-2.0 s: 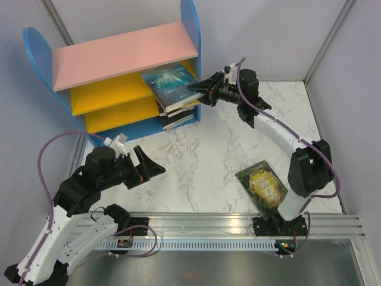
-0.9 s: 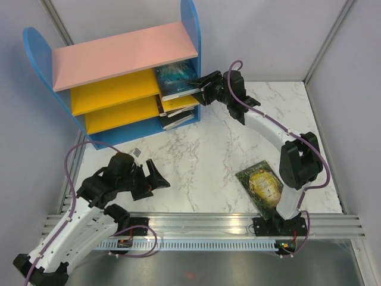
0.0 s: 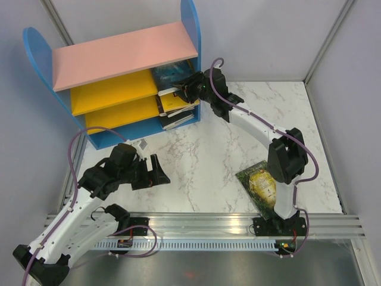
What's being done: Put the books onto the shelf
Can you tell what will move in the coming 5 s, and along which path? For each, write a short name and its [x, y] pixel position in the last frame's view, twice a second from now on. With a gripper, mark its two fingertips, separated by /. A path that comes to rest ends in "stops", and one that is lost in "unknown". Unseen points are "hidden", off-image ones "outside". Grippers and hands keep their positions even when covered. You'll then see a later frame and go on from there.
green and gold book: [266, 189] [266, 189] [266, 189] [266, 189] [266, 189] [254, 192] [229, 195] [218, 193] [216, 193] [207, 193] [200, 175]
robot's left gripper: [152, 185]/[169, 181] [148, 183]/[166, 181] [148, 179]/[166, 176] [178, 188]/[196, 188] [216, 197]/[234, 199] [224, 197]/[243, 198] [202, 195]/[220, 196] [178, 193]/[195, 193] [193, 193]/[205, 189] [200, 194]/[204, 192] [197, 187]/[198, 186]
robot's right gripper: [172, 84]/[174, 90] [164, 78]/[168, 90] [178, 90]/[185, 102] [257, 126]/[271, 139] [282, 165]/[295, 178] [273, 182]/[278, 187] [240, 185]/[241, 187] [232, 168]/[243, 176] [225, 181]/[235, 191] [217, 187]/[225, 197] [212, 164]/[223, 175]

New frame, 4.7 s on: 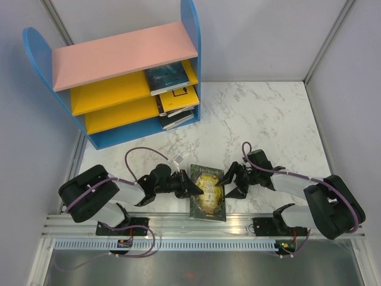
green and gold book: [208, 193] [192, 159] [189, 147] [189, 140] [188, 133] [182, 125] [177, 106] [172, 87] [168, 74] [170, 74] [172, 73]
robot's left gripper: [202, 192]/[203, 192] [186, 160]/[187, 159] [183, 148]/[184, 147] [183, 141]/[184, 140] [180, 133]/[181, 131] [176, 128]/[176, 124] [154, 148]/[160, 135] [139, 168]/[147, 155] [139, 172]/[147, 159] [136, 176]/[144, 163] [136, 176]/[144, 164]
robot's right gripper: [216, 185]/[225, 195] [211, 157]/[220, 168] [209, 146]/[213, 160] [207, 139]/[208, 152] [205, 136]/[204, 142] [196, 131]/[196, 132] [191, 121]/[191, 123] [188, 95]/[188, 97] [178, 75]/[178, 77] [181, 75]/[184, 88] [182, 83]/[185, 94]

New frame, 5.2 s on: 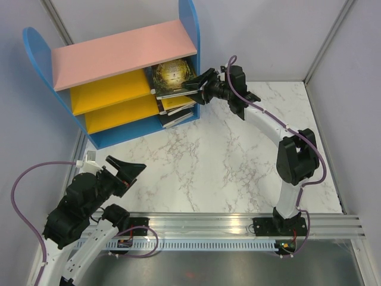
green and gold book: [173, 73] [172, 72] [168, 67] [166, 65] [166, 67] [166, 67] [166, 65] stops
robot's left gripper: [136, 177]/[144, 165] [136, 177]/[145, 165] [137, 178]/[146, 165] [137, 177]/[146, 165] [137, 177]/[147, 164] [137, 177]/[148, 164] [137, 178]/[147, 165] [137, 178]/[147, 166] [136, 177]/[147, 164] [131, 164]/[149, 154] [126, 154]/[146, 152]
robot's right gripper: [184, 84]/[186, 94] [188, 85]/[188, 87] [184, 77]/[184, 78] [179, 69]/[181, 79] [181, 80]/[183, 91] [184, 81]/[186, 92] [184, 83]/[184, 85] [181, 78]/[181, 80] [187, 75]/[188, 90] [210, 121]/[216, 129] [230, 148]/[242, 151]

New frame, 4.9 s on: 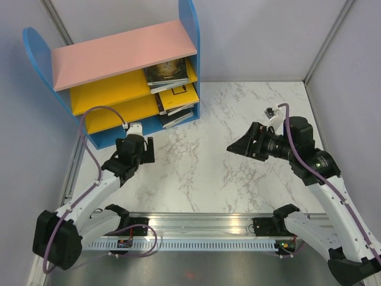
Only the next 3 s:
robot's left gripper: [129, 153]/[149, 152] [122, 148]/[141, 145] [124, 140]/[143, 138] [125, 136]/[143, 136] stops
robot's right gripper: [228, 147]/[239, 151] [243, 142]/[258, 147] [255, 133]/[273, 142] [256, 143]/[276, 149] [256, 145]/[275, 146] [260, 135]/[279, 137] [259, 135]/[278, 136]

